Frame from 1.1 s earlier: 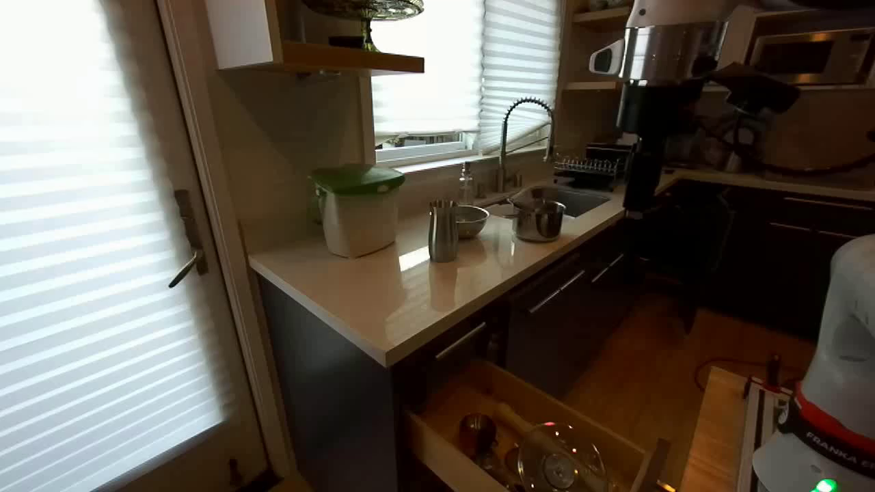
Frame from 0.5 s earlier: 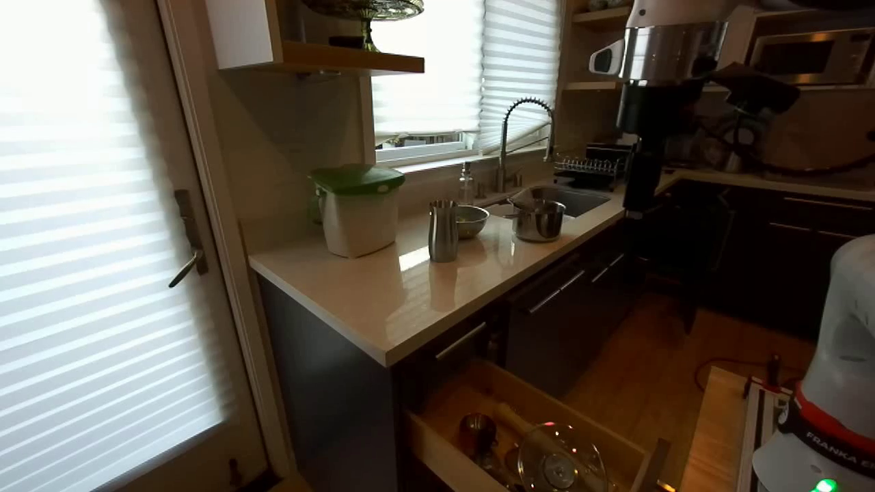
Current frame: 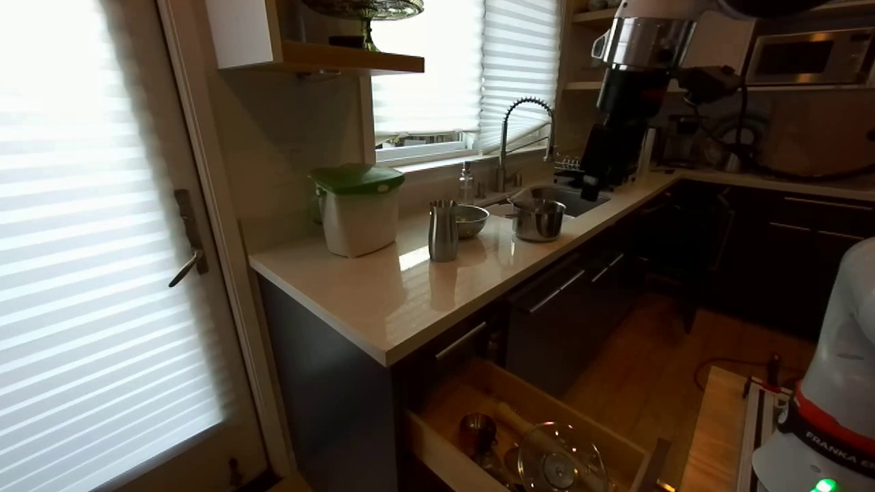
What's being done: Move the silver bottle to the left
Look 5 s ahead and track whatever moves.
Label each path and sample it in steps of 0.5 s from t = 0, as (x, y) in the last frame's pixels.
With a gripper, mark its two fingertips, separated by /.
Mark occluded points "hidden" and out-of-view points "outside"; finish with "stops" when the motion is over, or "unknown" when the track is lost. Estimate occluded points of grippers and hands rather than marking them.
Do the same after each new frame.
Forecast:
silver bottle: (443, 231) (443, 231) (443, 231) (443, 231) (443, 231) (443, 231) (443, 231) (443, 231) (439, 230) (431, 226) (412, 224)
gripper: (610, 186)/(588, 201) (598, 172)/(566, 169) (590, 176)/(556, 169) (556, 184)/(519, 172) (514, 200)/(482, 186) (504, 195)/(474, 179) (483, 205)/(456, 188) (465, 212)/(445, 198) (454, 215)/(449, 212) (451, 210)/(450, 209) (434, 205)/(432, 205)

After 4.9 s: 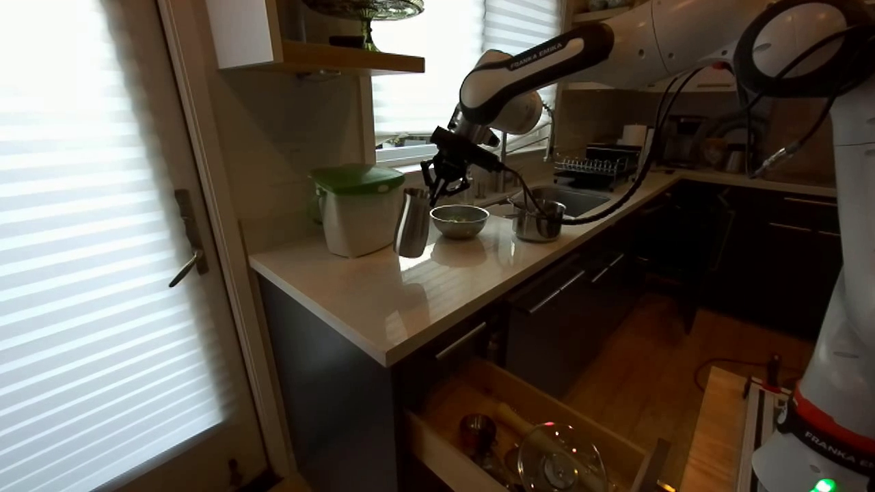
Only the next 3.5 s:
silver bottle: (413, 224) (396, 227) (359, 233) (338, 239) (330, 246) (332, 253) stops
gripper: (433, 205)/(432, 205) (416, 209)/(414, 208) (378, 214)/(376, 214) (354, 220)/(352, 219) (351, 225)/(349, 225) (352, 231)/(349, 230) (359, 221)/(335, 214) (366, 201)/(329, 188)

